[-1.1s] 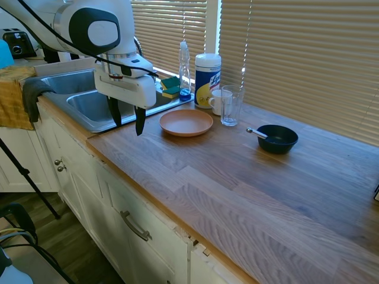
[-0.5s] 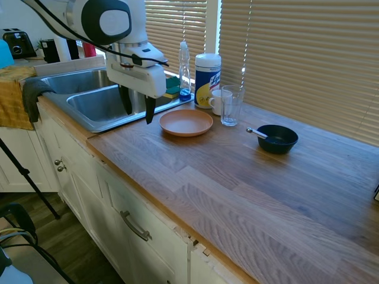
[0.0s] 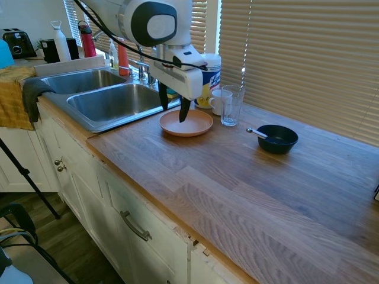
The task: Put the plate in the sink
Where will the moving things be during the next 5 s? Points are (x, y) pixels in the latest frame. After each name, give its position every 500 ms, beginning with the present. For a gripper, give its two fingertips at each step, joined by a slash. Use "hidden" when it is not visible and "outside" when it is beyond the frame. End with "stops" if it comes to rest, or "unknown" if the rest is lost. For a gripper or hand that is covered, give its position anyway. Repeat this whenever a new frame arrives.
orange plate: (186, 122) (186, 122) (186, 122) (185, 122) (184, 121) (184, 121) (175, 117) (153, 104) (130, 95) (120, 104) (120, 115)
gripper: (185, 120)/(170, 109) (205, 130)/(191, 117) (209, 134)/(195, 120) (206, 134)/(195, 123) (204, 133)/(199, 128) (201, 130)/(201, 130) (196, 128)/(196, 128) (176, 109)/(176, 109) (148, 91)/(148, 91) (137, 102)/(137, 102) (136, 111)/(136, 111)

